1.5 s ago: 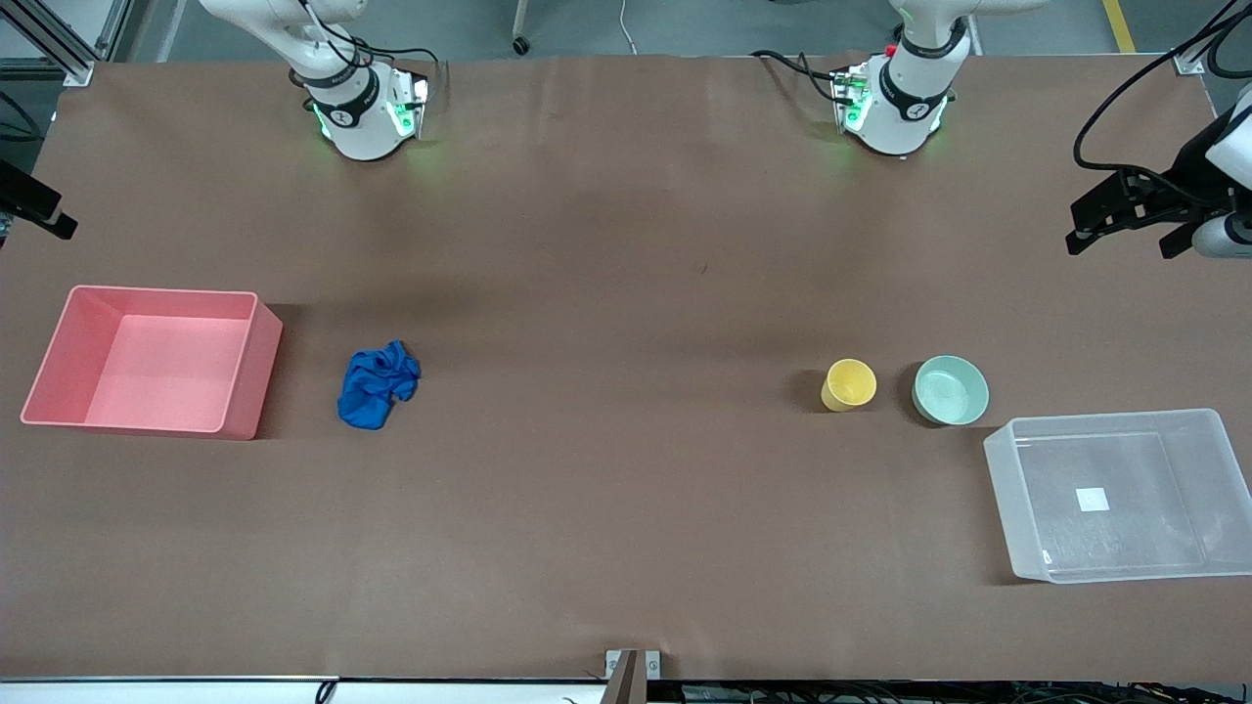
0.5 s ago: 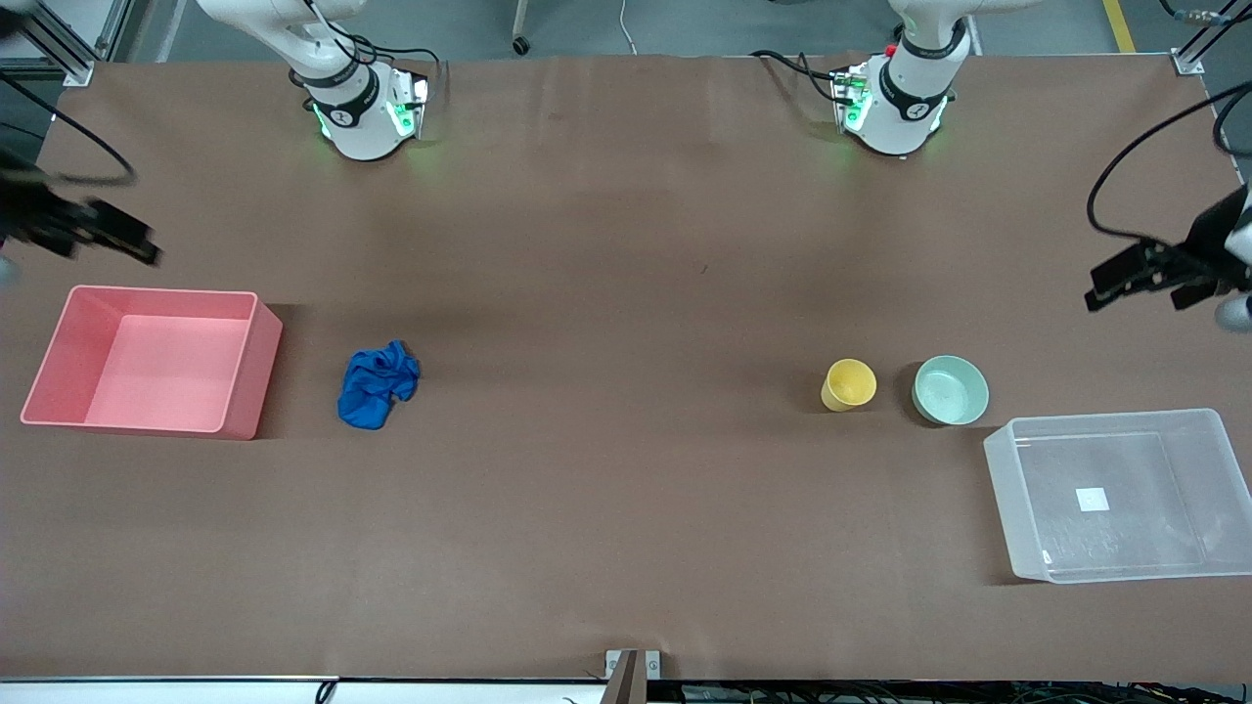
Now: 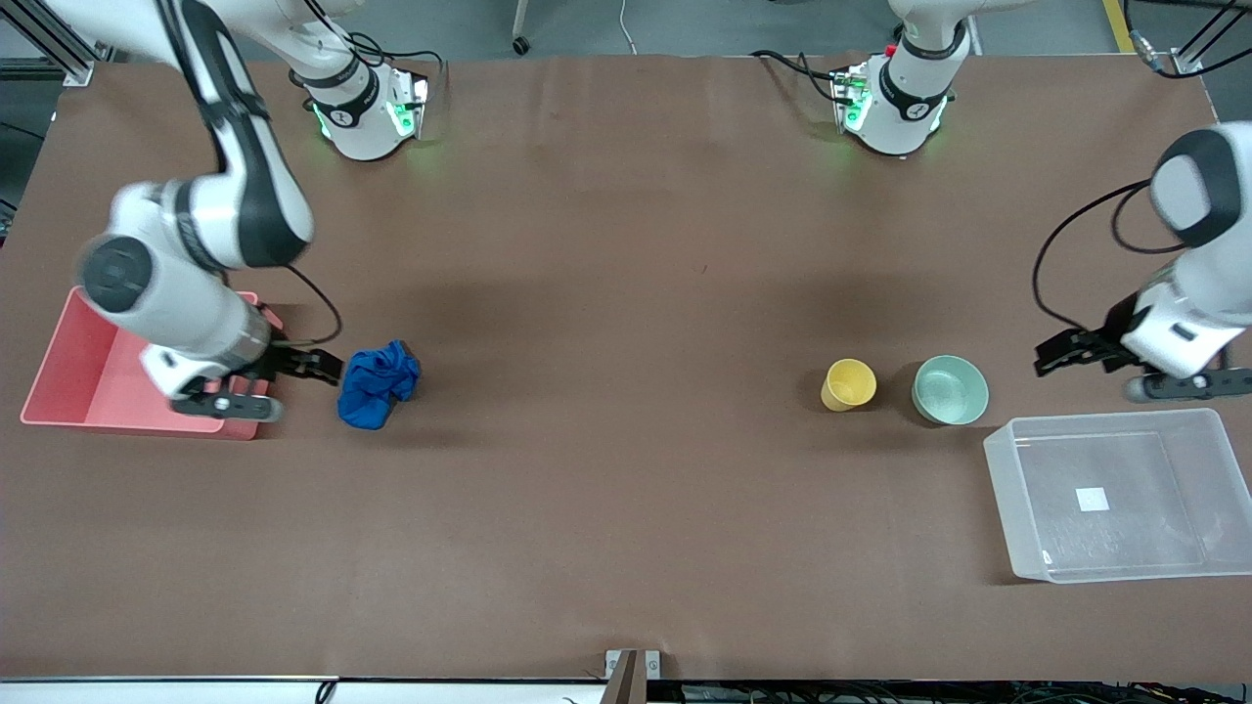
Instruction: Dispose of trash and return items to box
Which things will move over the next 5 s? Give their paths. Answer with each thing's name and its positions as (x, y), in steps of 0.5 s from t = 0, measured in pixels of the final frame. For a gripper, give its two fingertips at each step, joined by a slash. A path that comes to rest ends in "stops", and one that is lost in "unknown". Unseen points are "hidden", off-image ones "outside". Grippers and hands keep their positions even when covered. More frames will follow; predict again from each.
crumpled blue cloth: (378, 383) (378, 384) (379, 385) (379, 385) (341, 376) (185, 352) (115, 353) (146, 360) (177, 368) (194, 372) (194, 372)
mint green bowl: (951, 391) (949, 391) (947, 391) (945, 391) (944, 402) (959, 408) (1019, 424) (1039, 452) (1059, 481) (1070, 497) (1070, 497)
robot's left gripper: (1045, 370)/(1106, 366) (984, 391)/(1036, 388) (956, 400)/(1004, 397) (953, 403)/(975, 402) (963, 405)/(966, 405) (979, 410)/(982, 410) (1065, 432)/(1068, 432) (1141, 475)/(1144, 475) (1107, 497)/(1110, 497) (1102, 505)/(1134, 506) (1086, 462)/(1150, 468)
robot's right gripper: (272, 373)/(331, 377) (324, 385)/(376, 387) (343, 386)/(390, 387) (365, 392)/(374, 392) (339, 377)/(345, 378) (150, 357)/(157, 357) (102, 362)/(109, 361) (167, 374)/(182, 372) (113, 370)/(168, 364) (66, 328)/(130, 333) outside/(65, 228)

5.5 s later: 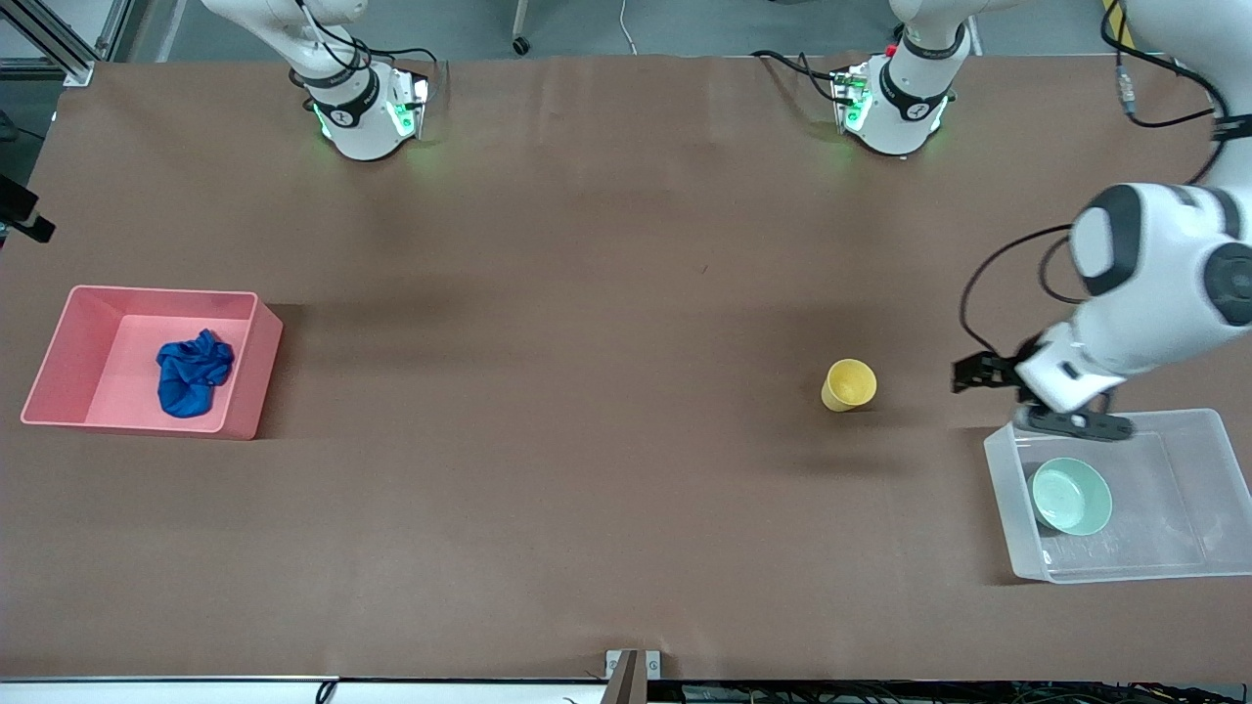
yellow cup: (847, 385) (847, 385) (847, 385) (888, 398) (1002, 435) (1101, 469) (1096, 481) (1091, 494) stops
robot's left gripper: (960, 388)/(1018, 397) (878, 382)/(931, 389) (840, 390)/(880, 397) (864, 402)/(868, 402) (980, 430)/(983, 430) (1132, 482)/(1134, 482) (1126, 489)/(1129, 490) (1110, 503)/(1114, 503) (1109, 507)/(1157, 514) (1113, 450)/(1186, 464) (1102, 365)/(1185, 379)

